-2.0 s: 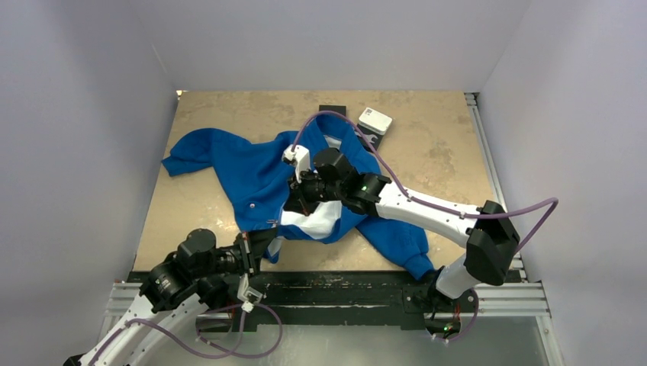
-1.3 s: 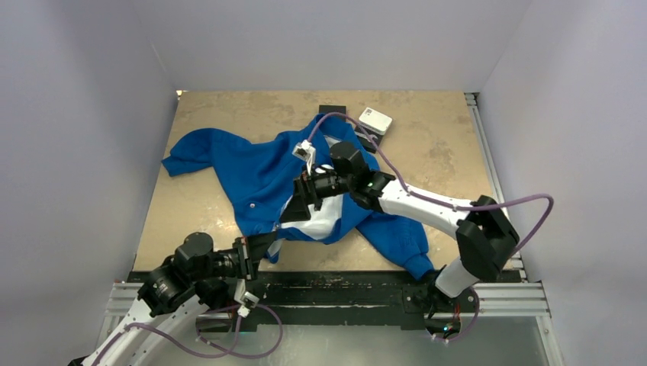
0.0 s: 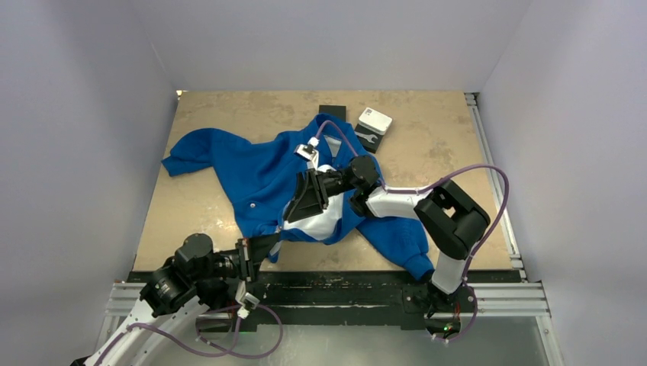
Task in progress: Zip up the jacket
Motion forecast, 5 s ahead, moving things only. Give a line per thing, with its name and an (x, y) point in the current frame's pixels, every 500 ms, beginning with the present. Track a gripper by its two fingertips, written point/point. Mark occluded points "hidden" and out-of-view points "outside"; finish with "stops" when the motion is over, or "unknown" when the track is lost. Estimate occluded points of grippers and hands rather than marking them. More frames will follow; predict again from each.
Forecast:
robot's left gripper: (280, 236)/(280, 236) (280, 236)/(280, 236) (280, 236)/(279, 236) (279, 236)/(279, 236) (279, 236)/(279, 236) (279, 235)/(279, 236) (275, 233)/(272, 238) (273, 243)/(271, 247) (271, 247)/(271, 248) (276, 231)/(276, 232) (272, 223)/(272, 223)
robot's right gripper: (287, 219)/(282, 217) (279, 220)/(280, 217) (279, 227)/(276, 228) (281, 225)/(278, 226) (280, 225)/(279, 225) (276, 216)/(276, 214) (279, 182)/(295, 169) (299, 183)/(322, 174) (288, 207)/(302, 195) (280, 224)/(284, 214) (282, 225)/(283, 216)

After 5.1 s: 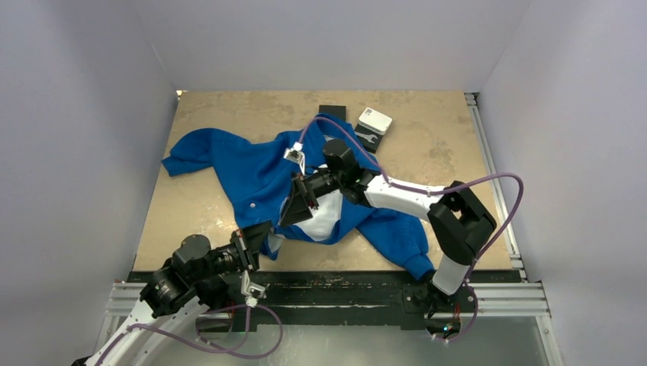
robot's left gripper: (272, 223)/(272, 223) (272, 221)/(272, 221) (273, 224)/(273, 225) (273, 224)/(273, 224) (273, 224)/(273, 224) (273, 224)/(273, 224) (274, 224)/(273, 225) (275, 225)/(275, 226) (270, 242)/(270, 242) (266, 247)/(266, 247) (272, 241)/(272, 241)
robot's right gripper: (280, 225)/(280, 216) (284, 230)/(279, 227) (283, 215)/(280, 214) (285, 218)/(282, 217) (285, 217)/(284, 214) (277, 217)/(280, 212) (282, 226)/(285, 220) (285, 221)/(286, 220) (296, 163)/(311, 157) (347, 149)/(348, 149) (369, 150)/(373, 151)

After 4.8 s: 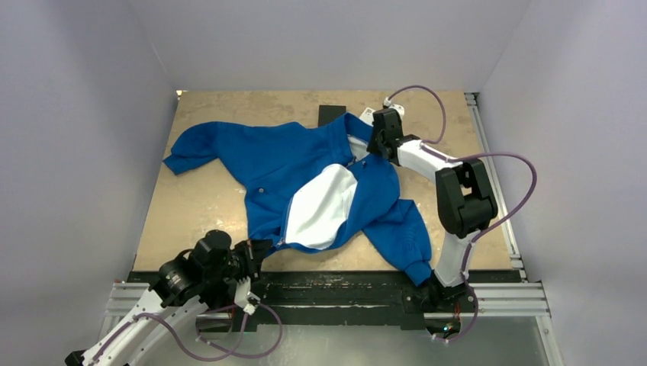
blue jacket with white lining: (310, 187) (310, 187) (310, 187) (310, 187) (335, 179) (349, 177) stops
small white box: (375, 120) (375, 120) (375, 120) (375, 120) (388, 113) hidden (413, 114) stops
robot's left gripper: (272, 242)/(271, 243) (272, 240)/(271, 240) (272, 240)/(271, 240) (272, 239)/(271, 240) (278, 235)/(277, 235) (290, 229)/(290, 230) (282, 236)/(282, 237) (270, 209)/(270, 209) (291, 212)/(290, 212) stops
robot's right gripper: (373, 147)/(374, 147) (340, 131)/(351, 131) (333, 145)/(352, 143) (338, 136)/(351, 136) (384, 123)/(385, 123) (388, 128)/(409, 134) (305, 193)/(323, 185) (322, 181)/(327, 180) (334, 167)/(349, 167) (310, 192)/(319, 186) (303, 225)/(314, 209)

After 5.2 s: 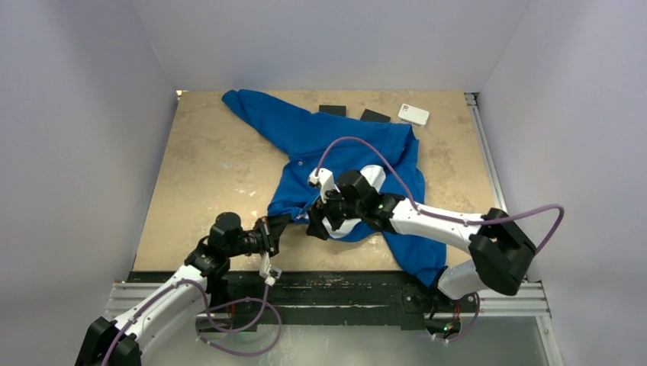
robot's left gripper: (291, 216)/(291, 216) (289, 215)/(289, 215) (280, 207)/(280, 207) (280, 205)/(279, 205) (280, 206)/(280, 206) (282, 210)/(282, 210) (286, 224)/(283, 226) (284, 204)/(280, 222) (289, 190)/(296, 213) (296, 212)/(299, 214) (284, 226)/(297, 225)
robot's right gripper: (307, 230)/(320, 212) (315, 235)/(327, 214) (320, 235)/(331, 215) (323, 223)/(330, 207) (323, 230)/(328, 211) (329, 222)/(329, 221) (328, 221)/(329, 218) (332, 211)/(333, 209) (332, 201)/(333, 200) stops

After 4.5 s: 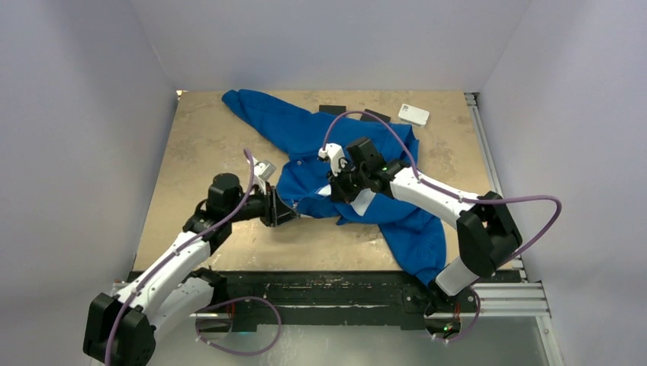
robot's left gripper: (296, 211)/(299, 213) (284, 226)/(297, 225) (275, 202)/(288, 197) (278, 188)/(280, 187) (277, 195)/(283, 191) (277, 192)/(277, 191) (285, 189)/(285, 189) (288, 188)/(288, 189) (275, 161)/(275, 162) (278, 210)/(278, 211) (278, 209)/(278, 210)
robot's right gripper: (332, 198)/(333, 197) (333, 196)/(334, 195) (329, 198)/(330, 197) (324, 199)/(326, 198) (322, 200)/(323, 199) (321, 208)/(323, 205) (316, 210)/(320, 204) (312, 198)/(315, 189) (306, 193)/(309, 184) (313, 204)/(313, 192) (298, 221)/(293, 213)

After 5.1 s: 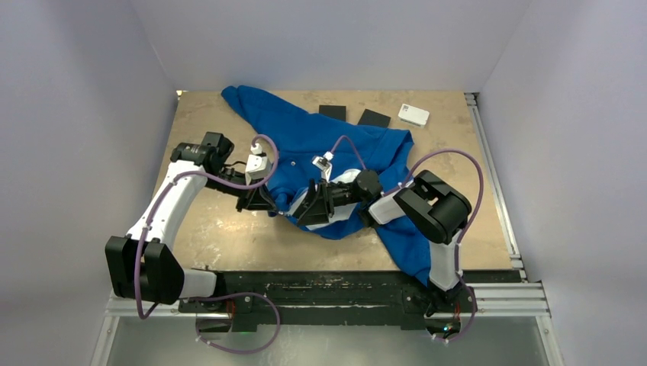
robot's right gripper: (296, 222)/(291, 216) (289, 219)/(284, 214) (290, 216)/(287, 215) (290, 213)/(287, 212) (292, 213)/(288, 211) (283, 217)/(280, 210) (282, 214)/(282, 209) (291, 211)/(292, 199) (292, 211)/(292, 200) (288, 213)/(288, 203) (287, 210)/(287, 209)

